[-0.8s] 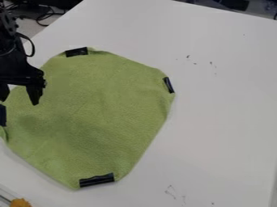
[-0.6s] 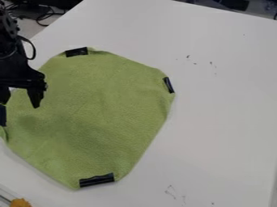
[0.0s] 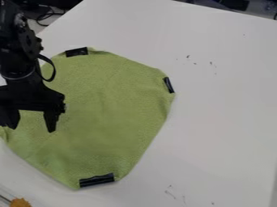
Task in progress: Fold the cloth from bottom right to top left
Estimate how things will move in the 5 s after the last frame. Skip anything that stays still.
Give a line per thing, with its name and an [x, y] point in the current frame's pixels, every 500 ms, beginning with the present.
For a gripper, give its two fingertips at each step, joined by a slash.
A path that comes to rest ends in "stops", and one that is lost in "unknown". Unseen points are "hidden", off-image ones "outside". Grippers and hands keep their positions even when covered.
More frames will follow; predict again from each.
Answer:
green cloth with black tape: [88, 113] [88, 113] [88, 113] [88, 113] [88, 113] [88, 112] [90, 125] [89, 116] [85, 104] [83, 97] [83, 96]
black robot gripper: [13, 129]/[51, 132] [35, 169]/[76, 169] [50, 175]/[88, 174] [65, 181]/[101, 178] [73, 177]/[92, 175] [78, 171]/[88, 171] [86, 182]/[95, 182] [79, 147]/[88, 146] [73, 97]/[81, 96] [69, 89]/[76, 88] [67, 95]/[80, 93]

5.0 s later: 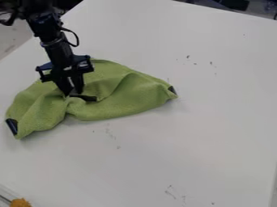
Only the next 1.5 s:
green cloth with black tape: [83, 96] [77, 102] [77, 105] [78, 106]
black robot gripper: [67, 95]/[80, 93] [54, 91]/[81, 89] [57, 92]/[88, 93] [61, 91]/[91, 95]

